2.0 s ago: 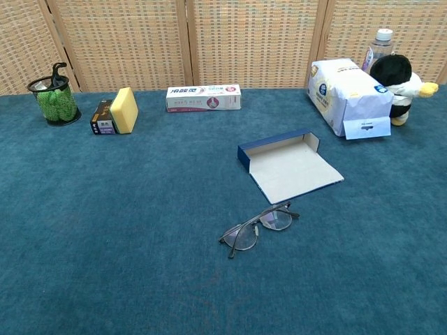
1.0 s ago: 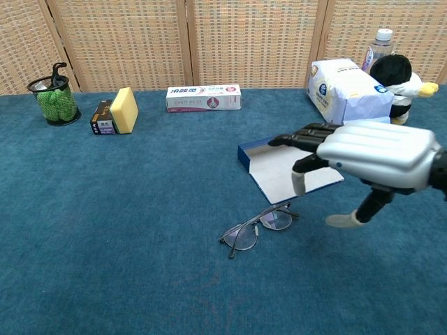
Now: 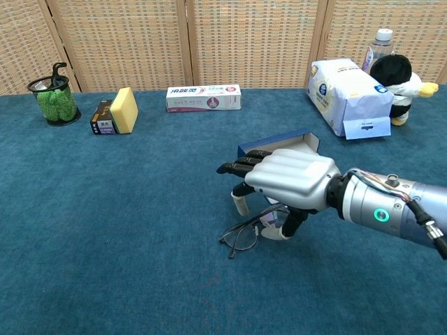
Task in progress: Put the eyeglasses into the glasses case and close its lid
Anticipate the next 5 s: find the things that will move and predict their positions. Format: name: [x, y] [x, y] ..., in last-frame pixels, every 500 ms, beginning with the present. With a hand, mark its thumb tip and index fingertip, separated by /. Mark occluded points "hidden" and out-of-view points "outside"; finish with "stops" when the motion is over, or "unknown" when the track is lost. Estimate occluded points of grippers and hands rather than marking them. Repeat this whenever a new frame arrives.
dark thin-framed eyeglasses: [258, 228] [260, 227] [261, 224] [265, 206] [283, 156] [303, 157] [303, 159] [293, 159] stops
five-fingered robot hand: [263, 232]/[244, 214] [261, 234]/[250, 219] [260, 229]/[258, 219] [263, 212]/[264, 203] [281, 161]/[280, 151] [301, 160]/[298, 150] [302, 160]/[294, 150] [294, 162]/[280, 146] [299, 154]/[274, 120] [310, 137]/[276, 93] [319, 112]/[293, 109]

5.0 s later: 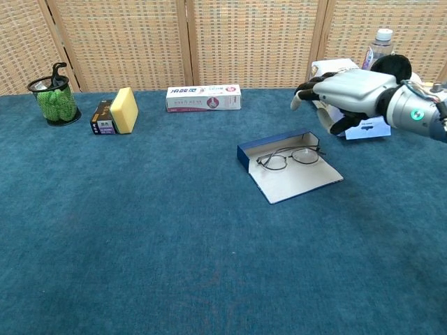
dark thin-framed eyeglasses: [290, 158] [299, 163] [309, 170] [316, 183] [315, 186] [315, 186] [315, 186] [315, 186] [313, 185] [308, 183] [299, 180]
blue folding glasses case: [289, 165] [296, 170] [305, 177] [309, 187] [307, 191] [307, 191] [307, 191] [307, 191] [305, 189] [302, 188] [299, 187]
five-fingered robot hand: [319, 112]/[293, 109] [309, 118]/[291, 128] [309, 127]/[301, 143] [323, 126]/[313, 149] [321, 136]/[310, 158] [341, 144]/[308, 126] [374, 184]/[320, 123] [370, 195]/[319, 134] [357, 196]/[309, 135] [345, 193]/[299, 133] [336, 185]/[294, 126]

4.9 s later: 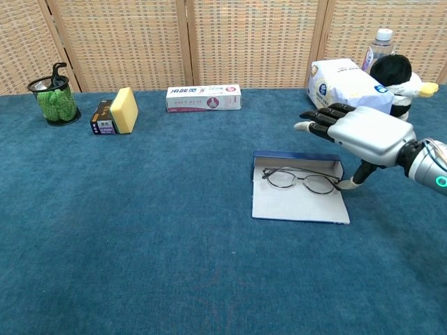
dark thin-framed eyeglasses: [301, 180] [291, 178] [291, 177] [291, 176] [291, 176] [291, 176] [291, 176] [291, 176] [289, 171] [288, 160] [288, 150]
blue folding glasses case: [299, 187] [299, 187] [299, 187] [299, 187] [299, 187] [299, 187] [299, 187] [299, 186] [296, 176] [294, 162] [292, 150]
five-fingered robot hand: [337, 186]/[295, 126] [330, 182]/[288, 123] [328, 178]/[286, 117] [321, 189]/[275, 124] [304, 216]/[258, 161] [293, 223]/[258, 186] [297, 225]/[263, 191] [296, 224]/[265, 195] [295, 207]/[283, 197] [294, 186]/[285, 176] [296, 167]/[289, 157]

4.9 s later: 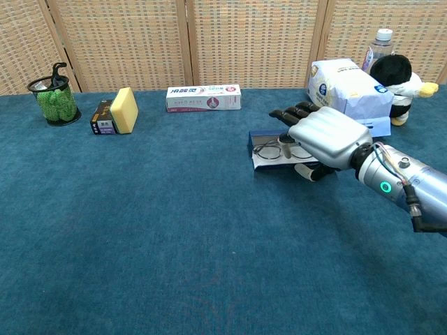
dark thin-framed eyeglasses: [288, 150] [288, 150] [288, 153] [288, 176] [298, 191] [294, 184] hidden hidden hidden hidden hidden
blue folding glasses case: [292, 150] [292, 149] [292, 153] [292, 174] [301, 191] [298, 184] [293, 176] stops
five-fingered robot hand: [296, 167]/[288, 157] [297, 166]/[290, 157] [294, 163]/[291, 154] [305, 177]/[302, 167] [319, 188]/[312, 179] [316, 186]/[307, 177] [305, 175]/[297, 166] [299, 165]/[293, 155] [304, 167]/[258, 122] [306, 166]/[255, 110] [327, 200]/[270, 154]

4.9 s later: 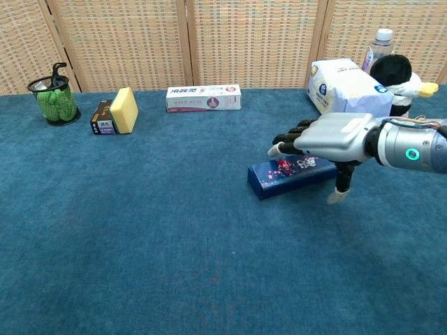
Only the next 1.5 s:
five-fingered robot hand: [329, 201]/[270, 154] [317, 195]/[269, 155] [309, 191]/[273, 156] [307, 188]/[279, 158]

